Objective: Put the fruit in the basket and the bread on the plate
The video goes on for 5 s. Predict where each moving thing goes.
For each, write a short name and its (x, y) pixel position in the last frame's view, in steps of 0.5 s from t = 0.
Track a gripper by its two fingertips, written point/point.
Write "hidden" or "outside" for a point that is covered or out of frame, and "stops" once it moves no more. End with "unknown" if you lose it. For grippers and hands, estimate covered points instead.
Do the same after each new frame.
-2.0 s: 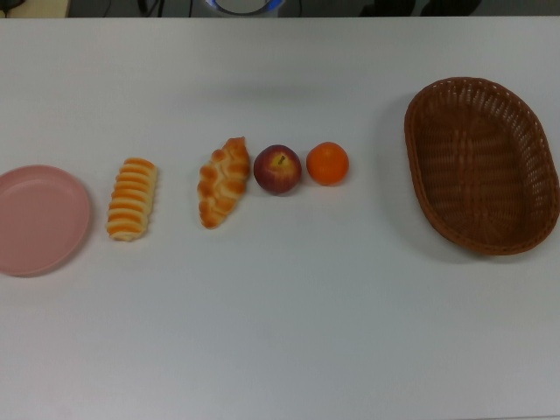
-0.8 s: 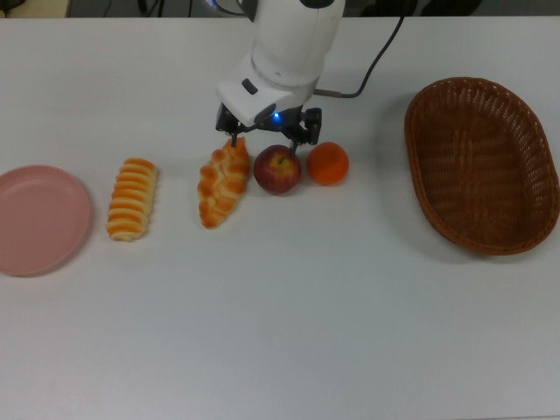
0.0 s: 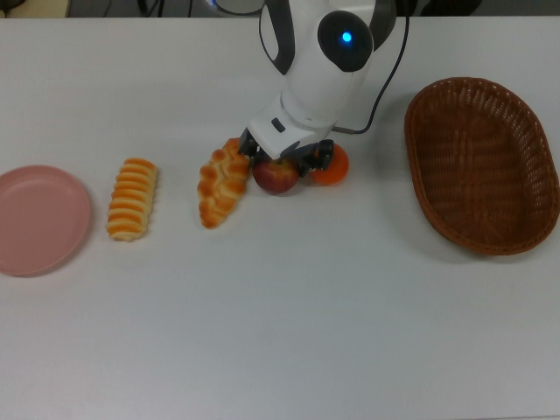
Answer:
red apple: (276, 170) (274, 171) (295, 148) (406, 108) (458, 91) (475, 149) (510, 180) stops
gripper: (253, 165)/(301, 174) (251, 170)/(295, 178) (269, 145)/(320, 156) (380, 106)/(430, 110) (433, 91)/(476, 93) (430, 95)/(475, 98) (396, 111)/(444, 119) (286, 137)/(339, 145) (200, 172)/(254, 182) (209, 169)/(253, 196) (210, 163)/(253, 186)

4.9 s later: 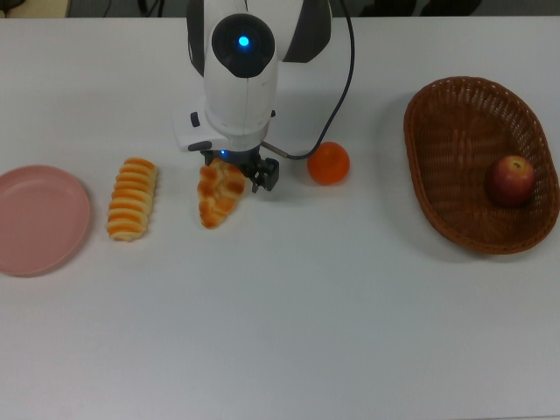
braided bread: (223, 182) (223, 182) (223, 182) (213, 187) (140, 192) (37, 170) (29, 182) (25, 188) stops
gripper: (212, 164)/(255, 189) (190, 165)/(235, 186) (195, 176)/(238, 194) (194, 185)/(215, 195) (133, 189)/(143, 195) (27, 162)/(36, 169) (20, 189)/(28, 195) outside/(18, 198) outside/(41, 173) (156, 161)/(210, 176) (265, 159)/(317, 169)

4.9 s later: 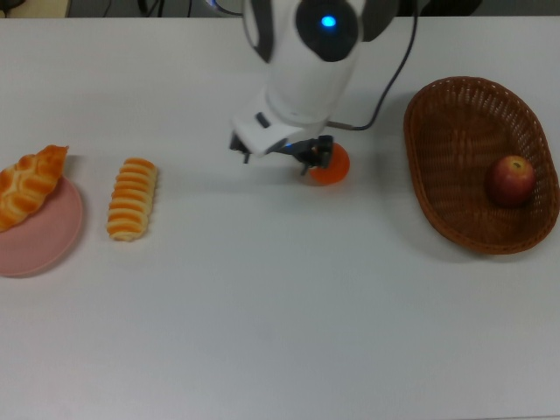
orange: (328, 164) (328, 164) (325, 164) (317, 163) (316, 161) (320, 157) (371, 121) (432, 105) (460, 142) (461, 156) (460, 157)
gripper: (250, 160)/(302, 171) (309, 150)/(358, 157) (315, 151)/(362, 158) (284, 173)/(330, 181) (294, 166)/(339, 173) (297, 163)/(334, 170) (338, 128)/(380, 134) (415, 107)/(455, 110) (429, 108)/(476, 112) (372, 130)/(422, 143) (180, 151)/(236, 165)

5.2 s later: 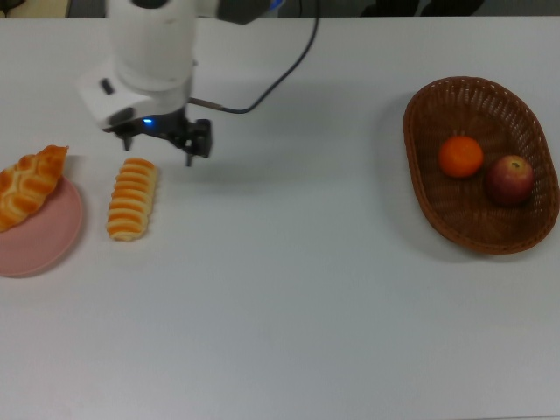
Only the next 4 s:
ridged bread roll: (132, 199) (132, 199) (130, 199) (110, 201) (57, 201) (10, 185) (9, 191) (24, 215) (27, 220)
gripper: (128, 148)/(184, 163) (107, 176)/(156, 192) (100, 186)/(147, 203) (102, 197)/(134, 209) (54, 204)/(66, 211) outside/(7, 192) outside/(11, 202) outside/(11, 200) (66, 109)/(122, 128)

